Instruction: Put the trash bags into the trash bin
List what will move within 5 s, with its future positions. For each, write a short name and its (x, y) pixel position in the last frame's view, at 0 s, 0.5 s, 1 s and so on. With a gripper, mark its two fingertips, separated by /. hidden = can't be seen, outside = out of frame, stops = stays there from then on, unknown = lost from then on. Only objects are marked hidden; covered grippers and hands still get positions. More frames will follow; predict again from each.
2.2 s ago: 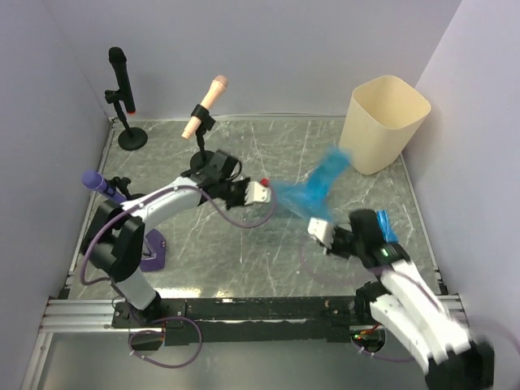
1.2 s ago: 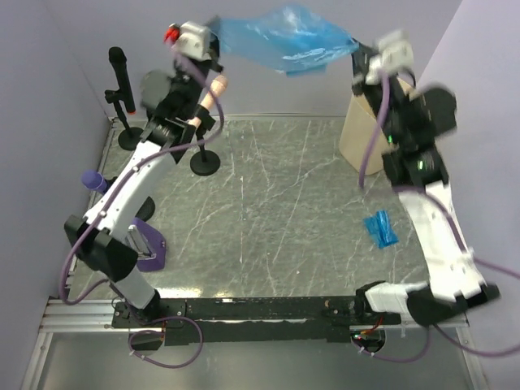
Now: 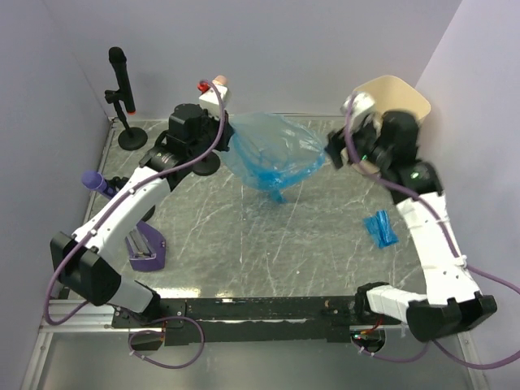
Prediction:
unfolded blue trash bag: (273, 154) (263, 169) (257, 181) (244, 167) (223, 111) (247, 111) (282, 124) (292, 134) (287, 147) (282, 160) (288, 156)
beige trash bin: (382, 124) (382, 124) (380, 126) (359, 143) (304, 181) (288, 193) stops
robot's left gripper: (233, 129)/(233, 129) (228, 155)/(228, 155) (231, 160)/(231, 160) (207, 119)/(207, 119) (174, 20)/(174, 20) (238, 25)/(238, 25) (290, 36)/(290, 36) (285, 73)/(285, 73) (276, 100)/(276, 100) (273, 100)/(273, 100) (254, 100)/(254, 100)
robot's right gripper: (325, 148)/(346, 134) (354, 102)/(377, 91) (358, 125)/(368, 119) (343, 145)/(343, 145) (293, 207)/(293, 206) (315, 177)/(336, 147) (340, 159)/(365, 129) (328, 147)/(353, 120) (318, 184)/(338, 159) (301, 192)/(318, 165) (315, 175)/(315, 175)

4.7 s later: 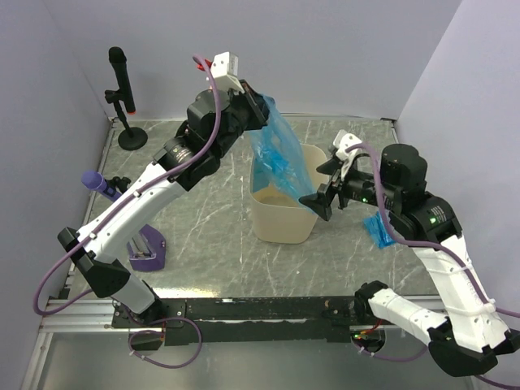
unfolded blue trash bag: (280, 158) (292, 155) (299, 154) (296, 158) (293, 163) (291, 170) (293, 168) (294, 168) (292, 169) (291, 170) (288, 174)
robot's left gripper: (272, 99)/(272, 99) (255, 111)/(255, 111) (267, 136)/(267, 136) (264, 119)/(264, 119) (261, 138)/(261, 138) (251, 156)/(252, 151) (223, 134)/(233, 131) (207, 141)/(216, 161) (242, 139)/(243, 160) (245, 152)/(245, 152) (219, 156)/(219, 156)
robot's right gripper: (299, 197)/(316, 169) (325, 168)/(325, 168) (327, 168)/(327, 168) (340, 145)/(340, 145) (340, 152)/(340, 152) (332, 173)/(335, 177) (342, 165)/(351, 172) (355, 180)/(368, 165) (340, 190)/(344, 168) (333, 183)/(333, 183) (341, 196)/(341, 196)

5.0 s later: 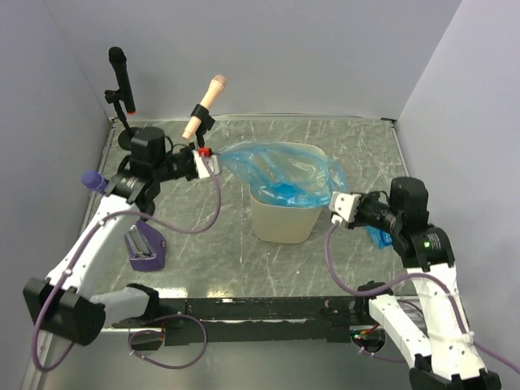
unfolded blue trash bag: (288, 174) (285, 193) (282, 192) (280, 191) (278, 190) (276, 189) (274, 189) (274, 190) (273, 190) (275, 189) (283, 183)
robot's left gripper: (219, 156)/(219, 156) (215, 181)/(216, 185) (224, 128)/(229, 152) (262, 158)/(260, 179) (271, 161)/(266, 180) (280, 176)/(274, 190) (284, 175)/(284, 175) (280, 162)/(276, 180) (282, 170)/(277, 184) (281, 164)/(281, 164) (287, 134)/(287, 134)
robot's right gripper: (341, 197)/(341, 197) (335, 227)/(337, 220) (331, 216)/(337, 198) (305, 208)/(309, 195) (310, 209)/(313, 200) (307, 215)/(310, 208) (310, 210)/(310, 208) (308, 207)/(308, 207) (303, 215)/(303, 215) (295, 244)/(295, 244) (299, 255)/(299, 255)

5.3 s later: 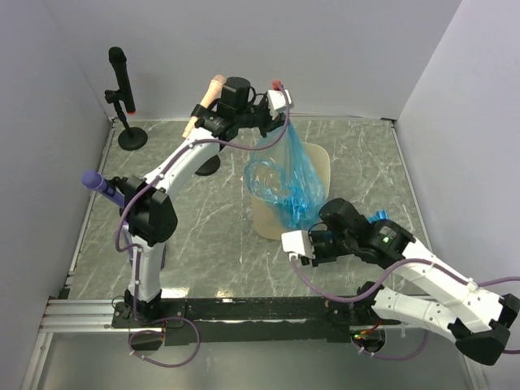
unfolded blue trash bag: (288, 180) (289, 180) (289, 179) (292, 174) (293, 171) (292, 176) (292, 177) (292, 178) (292, 178) (290, 179) (288, 182)
robot's left gripper: (289, 122)/(289, 122) (285, 120)/(286, 120) (286, 120)/(287, 121) (285, 116)/(285, 117) (277, 109)/(279, 113) (261, 149)/(263, 151) (218, 151)/(226, 163) (232, 166)/(236, 185) (252, 172)/(253, 185) (249, 185)/(249, 185) (241, 204)/(241, 204)
robot's right gripper: (305, 256)/(303, 248) (318, 176)/(334, 156) (311, 162)/(318, 155) (333, 152)/(333, 152) (335, 151)/(335, 151) (330, 174)/(330, 174) (340, 179)/(350, 178) (333, 222)/(342, 208) (318, 222)/(323, 207) (320, 218)/(320, 218) (320, 236)/(320, 236)

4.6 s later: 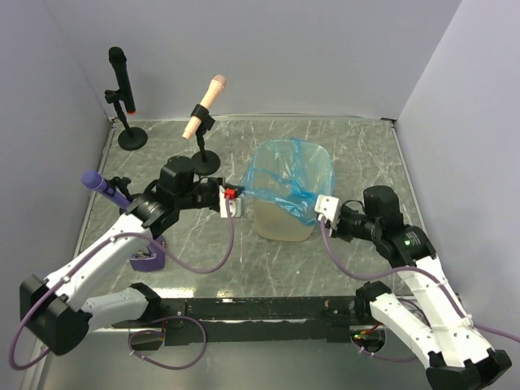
unfolded blue trash bag: (290, 180) (288, 182) (287, 183) (285, 183) (284, 181) (281, 177) stops
beige trash bin: (290, 192) (290, 192) (289, 191) (288, 190) (286, 188) (282, 185) stops
robot's left gripper: (245, 189)/(245, 189) (242, 207)/(242, 207) (241, 210)/(241, 210) (237, 215)/(237, 215) (237, 199)/(237, 209) (242, 198)/(242, 210) (242, 193)/(243, 205) (241, 195)/(242, 206) (240, 195)/(241, 206) (240, 196)/(241, 205) (244, 205)/(244, 205)
robot's right gripper: (320, 222)/(320, 222) (321, 242)/(321, 242) (322, 243)/(322, 243) (318, 215)/(325, 202) (315, 205)/(327, 192) (313, 201)/(313, 201) (320, 200)/(327, 195) (323, 186)/(324, 190) (321, 181)/(319, 187) (314, 186)/(314, 186) (314, 200)/(314, 200)

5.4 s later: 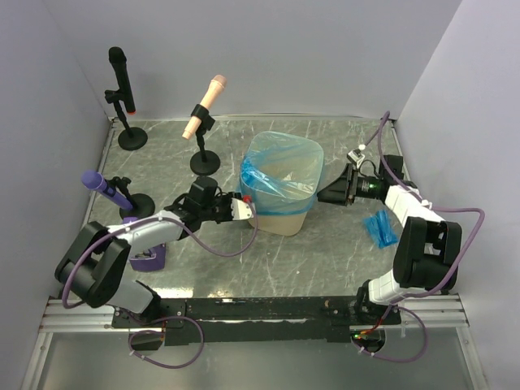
robot's left gripper: (239, 202)/(240, 210) (232, 202)/(233, 211) (228, 203)/(229, 211) (227, 201)/(228, 210) (231, 201)/(232, 211) (227, 212)/(228, 222) (210, 207)/(215, 217) (204, 209)/(209, 218) (204, 210)/(210, 219) (206, 208)/(212, 218) (214, 129)/(229, 145)
robot's right gripper: (317, 194)/(318, 198) (318, 179)/(317, 184) (312, 184)/(312, 184) (323, 196)/(323, 196) (331, 215)/(331, 215) (341, 209)/(351, 212) (299, 159)/(305, 147) (270, 189)/(272, 180) (276, 215)/(278, 207) (275, 203)/(281, 186) (292, 144)/(319, 126)

